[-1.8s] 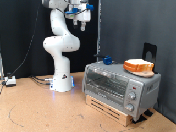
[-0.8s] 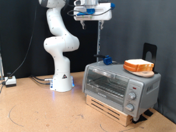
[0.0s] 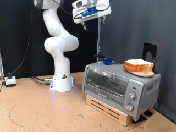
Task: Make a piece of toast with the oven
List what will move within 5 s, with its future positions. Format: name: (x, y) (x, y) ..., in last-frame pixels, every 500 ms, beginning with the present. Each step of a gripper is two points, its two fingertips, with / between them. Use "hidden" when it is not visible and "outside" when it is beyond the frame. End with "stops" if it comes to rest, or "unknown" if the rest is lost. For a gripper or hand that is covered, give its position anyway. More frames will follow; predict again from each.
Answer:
glass oven door with grey handle: (106, 86) (106, 86) (106, 86) (106, 86) (106, 86) (105, 86) (105, 86) (105, 87) (103, 88) (102, 89) (101, 89)
gripper: (88, 29)/(102, 25) (89, 34)/(102, 29) (91, 43)/(102, 36) (89, 54)/(101, 47) (89, 57)/(100, 50) (87, 71)/(98, 65) (86, 78)/(97, 72) (83, 80)/(95, 73) (80, 82)/(92, 75) (75, 84)/(89, 78) (74, 86)/(87, 80)

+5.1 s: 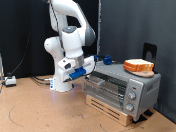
glass oven door with grey handle: (101, 90) (100, 90) (100, 91) (99, 92) (98, 94) (95, 98) (93, 103) (92, 107) (92, 110) stops
gripper: (74, 87)/(87, 81) (75, 88)/(88, 81) (75, 87)/(89, 81) (73, 90)/(87, 84) (74, 94)/(89, 89) (71, 101)/(86, 96) (66, 109)/(82, 105) (63, 115)/(79, 112) (57, 117)/(73, 113) (50, 112)/(66, 108) (61, 103)/(75, 95)

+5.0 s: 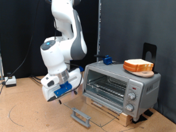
gripper: (61, 103)/(75, 95) (66, 89)/(78, 79) (64, 78)/(76, 67) (81, 70)/(88, 57) (92, 57)/(93, 46) (99, 47)/(95, 39) (102, 34)/(95, 30) (100, 26)/(94, 23) (102, 27)/(95, 26) (102, 36)/(95, 34) (100, 47)/(95, 44)

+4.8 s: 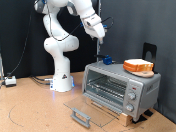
black-handled spatula with blue grip block: (108, 60) (108, 60) (108, 60) (108, 60) (108, 60) (108, 60) (108, 60) (107, 59) (108, 58) (107, 50) (101, 49)
gripper: (101, 43)/(95, 40) (102, 51)/(96, 47) (107, 54)/(100, 51) (109, 58)/(103, 54) (109, 60)/(103, 57) (109, 62)/(103, 58) (110, 62)/(103, 58) (108, 61)/(105, 59) (108, 61)/(105, 59) (108, 50)/(105, 49) (105, 50)/(103, 49)

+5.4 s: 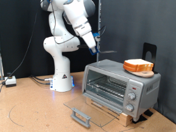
black-handled spatula with blue grip block: (95, 50) (82, 51) (79, 54) (80, 58) (82, 60) (93, 58) (98, 57) (100, 59) (102, 59) (103, 59) (105, 59)
gripper: (94, 52)/(93, 50) (80, 53)/(80, 52) (76, 53)/(76, 52) (75, 61)/(75, 59) (81, 63)/(80, 61) (92, 60)/(91, 57) (97, 59)/(96, 57) (98, 61)/(97, 59) (100, 61)/(99, 59) (102, 61)/(101, 58) (104, 61)/(103, 59)

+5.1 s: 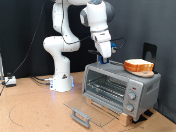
black-handled spatula with blue grip block: (106, 59) (106, 59) (107, 59) (109, 59) (110, 60) (113, 62) (118, 62) (120, 61) (119, 59) (114, 58) (106, 59)
slice of bread: (139, 63) (139, 63) (139, 63) (139, 63) (139, 63) (139, 63) (139, 63) (138, 61) (137, 58) (133, 56) (125, 55)
gripper: (105, 61)/(103, 59) (105, 61)/(103, 59) (106, 61)/(104, 58) (108, 61)/(106, 58) (109, 62)/(107, 59) (112, 64)/(109, 61) (118, 64)/(115, 62) (123, 64)/(120, 62) (121, 62)/(119, 60) (116, 61)/(115, 59) (102, 62)/(102, 60)

